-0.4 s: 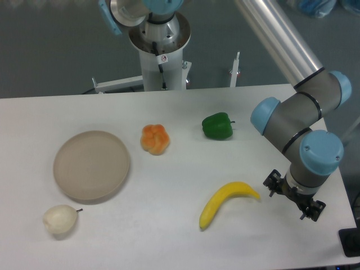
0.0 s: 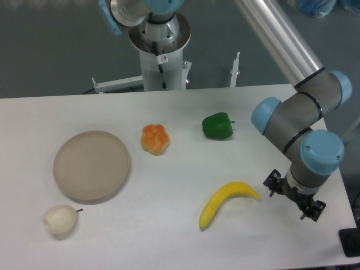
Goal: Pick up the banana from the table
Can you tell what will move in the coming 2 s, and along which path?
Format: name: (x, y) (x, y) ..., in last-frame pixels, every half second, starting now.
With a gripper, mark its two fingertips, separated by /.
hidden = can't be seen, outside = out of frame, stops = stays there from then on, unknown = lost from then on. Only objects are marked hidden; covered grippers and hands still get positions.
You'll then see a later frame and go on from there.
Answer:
gripper: (301, 216)/(273, 195) (289, 214)/(262, 194) (244, 214)/(220, 193) (222, 215)/(198, 195) (214, 211)/(199, 199)

